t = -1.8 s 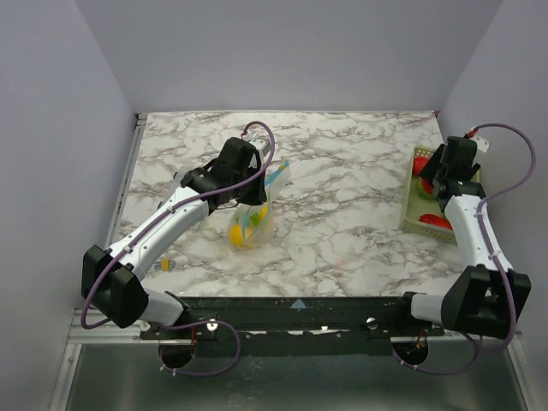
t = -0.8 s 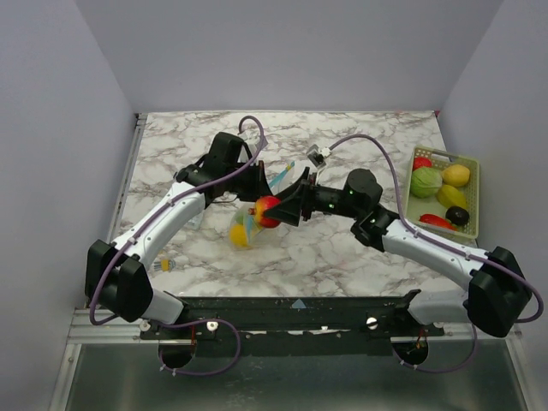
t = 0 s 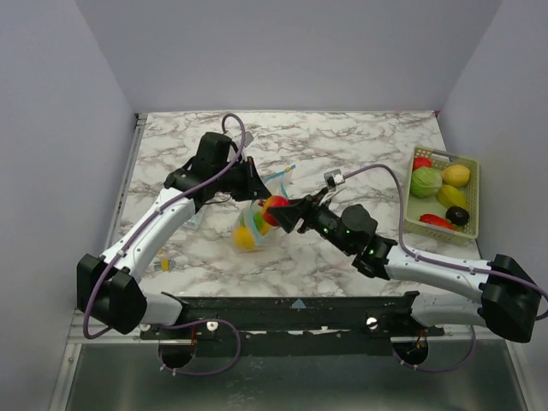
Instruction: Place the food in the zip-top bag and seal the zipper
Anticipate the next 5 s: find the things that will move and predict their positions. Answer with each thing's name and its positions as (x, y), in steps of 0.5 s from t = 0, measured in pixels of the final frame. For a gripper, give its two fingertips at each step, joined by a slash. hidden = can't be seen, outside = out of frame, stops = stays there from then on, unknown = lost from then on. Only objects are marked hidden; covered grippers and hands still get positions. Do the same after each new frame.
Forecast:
red pomegranate: (276, 211) (273, 214) (271, 218) (259, 217) (244, 215) (252, 222) (253, 225) stops
robot's left gripper: (271, 195)/(271, 195) (266, 194)/(267, 194) (266, 195)/(266, 195) (264, 197)/(264, 197) (242, 187)/(242, 187) (262, 198)/(262, 198) (271, 201)/(271, 201) (272, 201)/(272, 201) (272, 202)/(272, 202) stops
robot's right gripper: (271, 205)/(284, 200) (264, 207)/(280, 204) (259, 213)/(280, 208) (256, 206)/(281, 200) (323, 171)/(345, 176) (397, 174)/(416, 188) (442, 190)/(460, 209) (453, 201)/(474, 216) (448, 206)/(471, 219) (448, 208)/(467, 218) (454, 195)/(470, 206)

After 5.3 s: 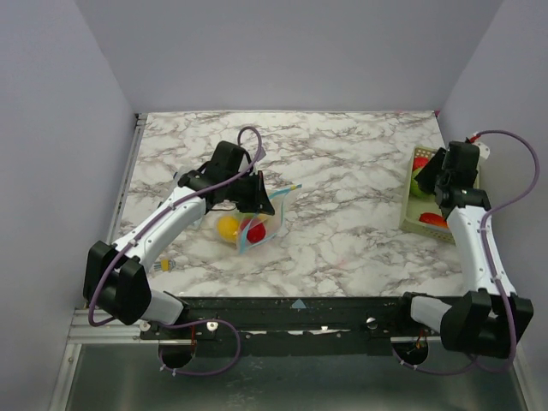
clear zip-top bag: (253, 221) (255, 219) (260, 217) (263, 218) (266, 220) (265, 219) (263, 217) (261, 215) stops
red pomegranate: (253, 230) (258, 230) (261, 232) (265, 236) (268, 238) (269, 236) (269, 231) (270, 226) stops
dark round fruit: (427, 180) (296, 199) (274, 213) (266, 211) (266, 219) (266, 224) (257, 226) (247, 228) (244, 227) stops
robot's left gripper: (274, 211)/(275, 211) (275, 207)/(276, 207) (276, 202)/(276, 202) (276, 202)/(276, 202) (275, 200)/(276, 200) (275, 199)/(275, 199) (275, 199)/(275, 199) (258, 190)/(259, 190) (258, 189)/(258, 189) (246, 189)/(246, 189) (251, 192)/(251, 192)
robot's right gripper: (424, 175)/(441, 186) (291, 194)/(302, 188) (254, 234)/(265, 221) (259, 215)/(271, 204) (262, 220)/(276, 209) (261, 227)/(277, 217) (254, 216)/(275, 205) (271, 204)/(291, 198) (272, 200)/(289, 196) (285, 197)/(287, 197) (371, 166)/(384, 173)

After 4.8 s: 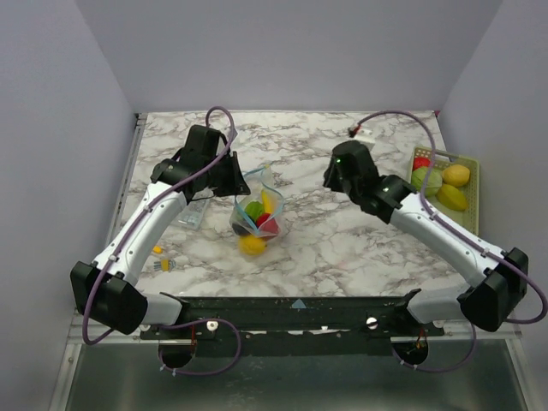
red-orange mango: hidden (438, 222) (438, 222) (438, 214) (438, 215) (438, 216) (439, 202) (438, 186) (321, 197) (257, 202) (259, 200)
robot's left gripper: (249, 191)/(249, 190) (253, 197)/(253, 197) (254, 198)/(255, 198) (256, 199)/(257, 199) (261, 199)/(261, 199) (260, 200)/(261, 200) (258, 201)/(259, 201) stops
robot's right gripper: (327, 173)/(336, 174) (407, 183)/(420, 199) (458, 211)/(457, 236) (463, 194)/(462, 221) (452, 193)/(451, 219) (442, 206)/(440, 229) (446, 206)/(445, 218) (439, 177)/(444, 191) (303, 194)/(315, 195) (247, 205)/(260, 196) (247, 199)/(264, 190)

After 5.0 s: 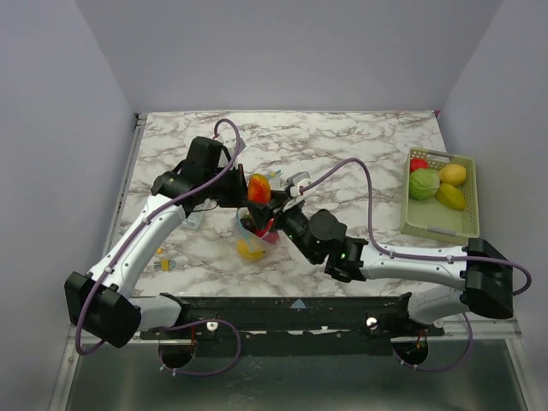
red-orange mango: (259, 200) (259, 214) (259, 228) stops
robot's right gripper: (248, 199)/(264, 190) (247, 203)/(273, 191) (275, 191)/(303, 187) (352, 174)/(382, 184) (410, 169)/(427, 192) (449, 177)/(448, 207) (454, 189)/(449, 217) (455, 187)/(448, 214) (454, 187)/(448, 211) (451, 196)/(448, 207) (452, 197)/(451, 204)

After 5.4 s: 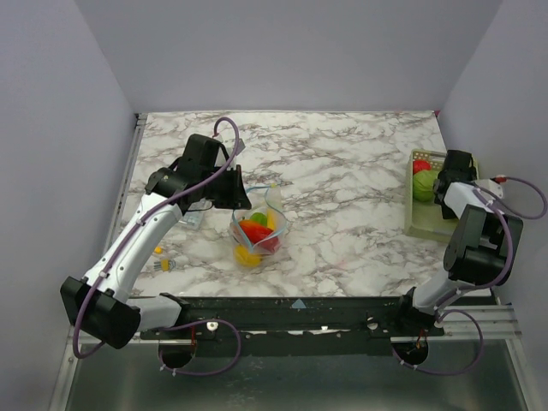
yellow starfruit: hidden (458, 210) (457, 207) (456, 206) (456, 206) (455, 208) (454, 211) (453, 203) (438, 183) (380, 166) (322, 183)
green cabbage: (426, 186) (426, 186) (426, 184) (426, 183) (426, 183) (426, 183) (426, 185) (428, 190) (428, 192) (431, 205) (438, 213)
robot's left gripper: (251, 205)/(251, 205) (254, 206)/(254, 206) (254, 207)/(254, 207) (258, 207)/(258, 207) (260, 208)/(260, 208) (260, 208)/(260, 208) (259, 210)/(259, 210) (258, 211)/(259, 211) (259, 211)/(259, 211) (261, 210)/(261, 210) (261, 208)/(262, 208)
robot's right gripper: (451, 186)/(455, 212) (454, 183)/(470, 204) (454, 190)/(474, 206) (454, 189)/(472, 204) (454, 190)/(470, 204) (455, 192)/(467, 203) (459, 194)/(468, 202) (463, 186)/(471, 194) (449, 171)/(457, 179) (394, 151)/(399, 158) (309, 158)/(314, 163)

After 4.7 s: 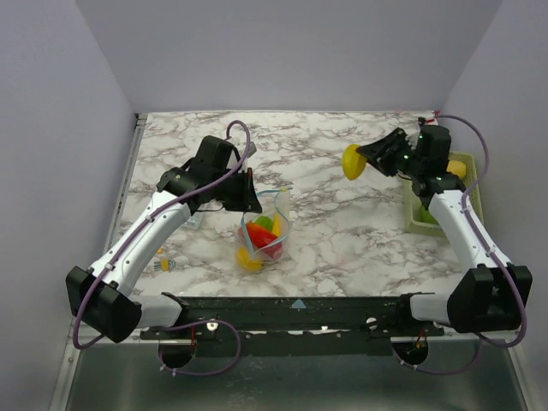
clear zip-top bag: (264, 229) (266, 229) (268, 229) (268, 229) (268, 230) (268, 230) (269, 232) (274, 234) (279, 237) (288, 240) (294, 244)
red pomegranate: (271, 248) (273, 247) (275, 247) hidden hidden hidden hidden hidden hidden hidden (289, 257)
red-orange mango: (262, 235) (263, 235) (264, 235) (261, 234) (260, 233) (262, 231) (267, 229) (283, 229) (297, 229) (303, 234) (309, 239)
yellow starfruit: (354, 162) (307, 193) (269, 221) (270, 232) (271, 241) (272, 243) (273, 245) (270, 246) (267, 247) (271, 246) (274, 246)
green cabbage: (433, 212) (440, 213) (446, 214) (444, 212) (442, 210) stops
robot's left gripper: (262, 209)/(262, 209) (262, 208)/(262, 208) (263, 206)/(264, 206) (265, 206)/(265, 206) (262, 208)/(262, 208) (260, 210)/(261, 210) (262, 212)/(262, 212) (264, 212)/(268, 213) (269, 199)/(287, 215) (289, 206)/(297, 216) (283, 206)/(296, 226)
robot's right gripper: (358, 150)/(363, 157) (300, 162)/(305, 165) (268, 210)/(274, 208) (263, 211)/(278, 205) (300, 187)/(320, 172) (297, 201)/(299, 184) (286, 205)/(286, 189) (285, 199)/(285, 199) (294, 206)/(294, 206) (301, 209)/(301, 209) (305, 220)/(305, 220)

